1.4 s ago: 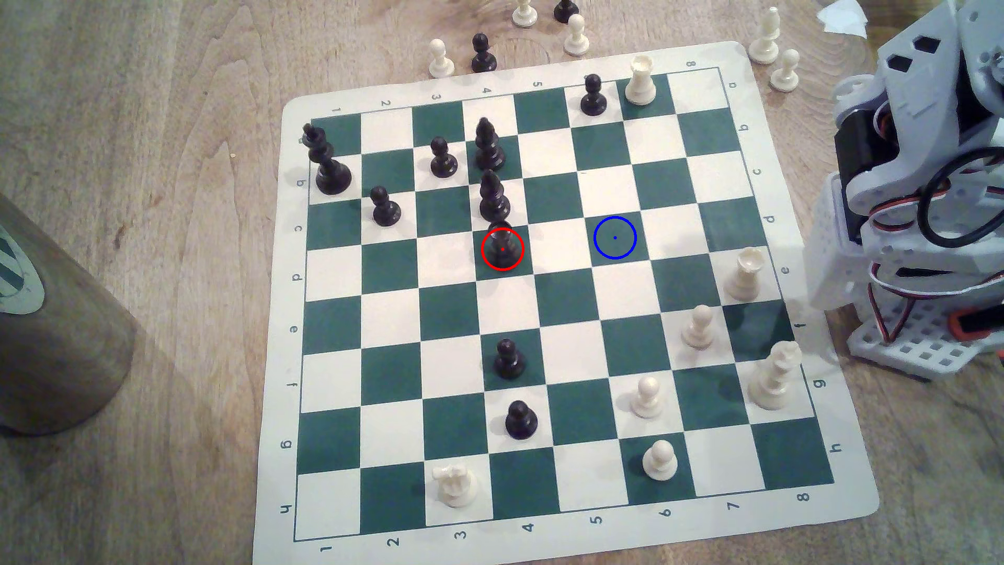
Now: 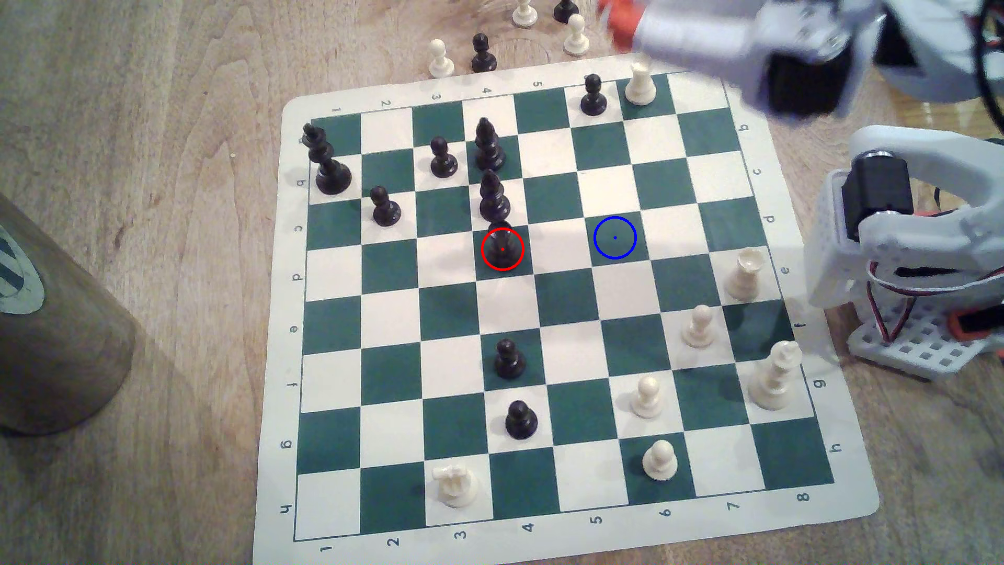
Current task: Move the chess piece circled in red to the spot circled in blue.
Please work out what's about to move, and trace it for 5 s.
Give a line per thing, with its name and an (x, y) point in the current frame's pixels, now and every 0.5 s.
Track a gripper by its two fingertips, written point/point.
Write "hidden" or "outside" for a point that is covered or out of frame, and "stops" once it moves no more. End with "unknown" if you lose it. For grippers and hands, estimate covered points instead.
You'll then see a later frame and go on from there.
black chess pawn: (502, 245) (502, 245) (502, 245) (502, 245) (502, 245) (502, 245) (502, 245) (508, 238) (521, 221) (535, 204) (582, 210)
gripper: (581, 79)/(581, 79) (592, 200)/(592, 200) (578, 214)/(584, 174) (537, 240)/(544, 204) (531, 261)/(539, 228) (494, 259)/(503, 226) (495, 258)/(504, 226) (491, 252)/(497, 232) (490, 260)/(493, 252) (508, 200)/(510, 190) (574, 212)/(577, 203)

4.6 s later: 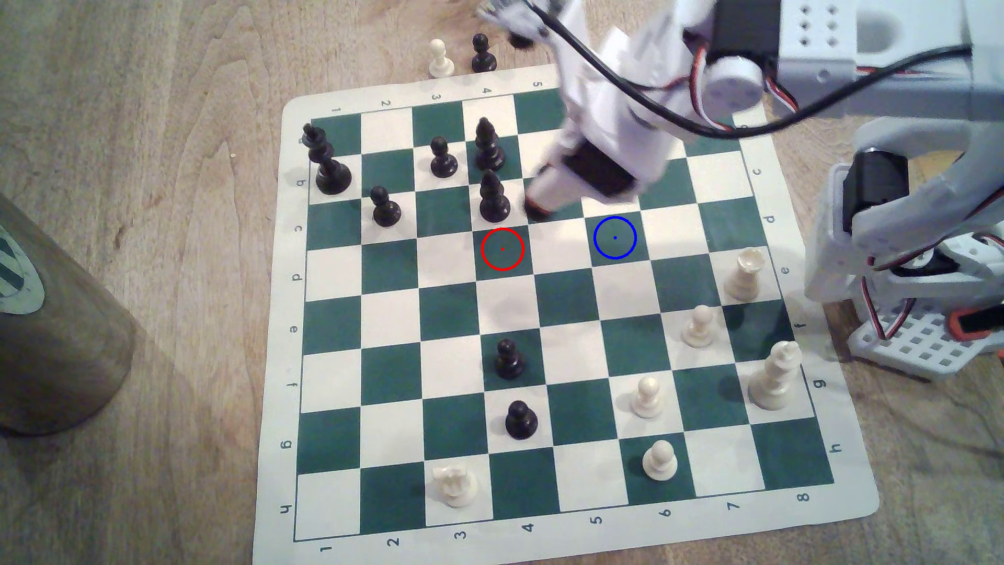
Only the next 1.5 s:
black chess pawn: (538, 201) (593, 212) (617, 239) (617, 239)
gripper: (535, 208)/(537, 198) (580, 217)/(583, 208) (601, 236)/(603, 228) (597, 237)/(599, 228)

